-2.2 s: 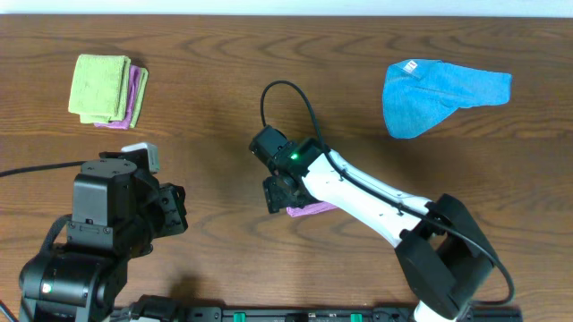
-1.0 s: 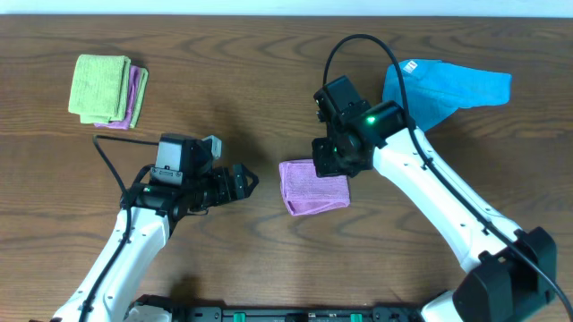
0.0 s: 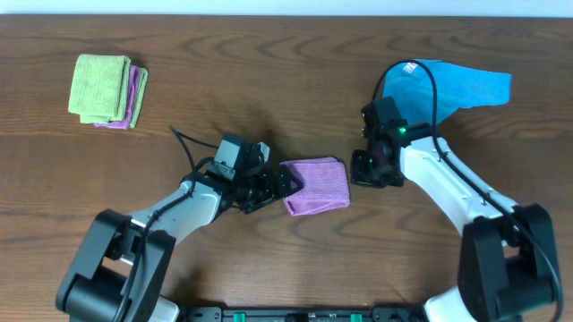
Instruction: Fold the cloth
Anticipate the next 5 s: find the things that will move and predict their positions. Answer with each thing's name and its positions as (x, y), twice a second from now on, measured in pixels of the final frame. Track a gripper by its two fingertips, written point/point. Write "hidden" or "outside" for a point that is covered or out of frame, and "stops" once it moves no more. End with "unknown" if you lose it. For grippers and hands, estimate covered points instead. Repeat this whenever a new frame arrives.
purple cloth: (314, 186) (315, 187) (309, 189) (282, 156) (198, 95) (83, 63) (89, 67) (78, 50) (90, 61) (97, 70) (97, 71)
robot's left gripper: (276, 197)/(302, 187) (288, 200)/(313, 186) (292, 202)/(300, 198) (280, 182)/(280, 182) (151, 68)/(151, 67) (87, 74)/(87, 74) (92, 77)/(92, 76) (82, 62)/(82, 62) (103, 74)/(103, 73) (105, 92)/(98, 63) (110, 107)/(101, 78)
robot's right gripper: (362, 179)/(362, 179) (346, 180)/(346, 180) (329, 182)/(329, 182) (345, 182)/(345, 182) (357, 172)/(357, 172) (357, 174)/(357, 174) (353, 179)/(353, 179) (345, 178)/(345, 178) (341, 179)/(341, 179) (340, 180)/(340, 180) (335, 184)/(335, 184)

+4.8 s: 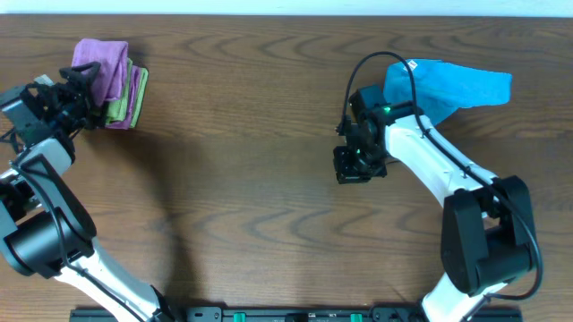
robot's left gripper: (107, 97)/(99, 68) (108, 117)/(102, 85) (100, 148)/(113, 116) (146, 214)/(190, 215) (160, 235)/(205, 242) (172, 240)/(217, 262) (173, 198)/(218, 219) (160, 197)/(204, 206) (163, 201)/(205, 208) stops
robot's right gripper: (339, 181)/(339, 181) (332, 186)/(332, 186) (337, 182)/(337, 182) (354, 218)/(381, 209) (357, 245)/(398, 229) (357, 245)/(398, 229) (357, 245)/(398, 230) (357, 245)/(398, 230) (357, 245)/(398, 230) (357, 245)/(398, 230) (376, 198)/(425, 180)

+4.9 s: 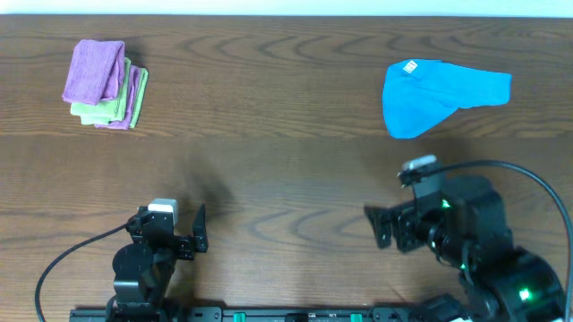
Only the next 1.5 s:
robot's right gripper: (369, 204)/(416, 187) (406, 214)/(458, 204) (399, 226)/(446, 218) (396, 229)/(442, 220)

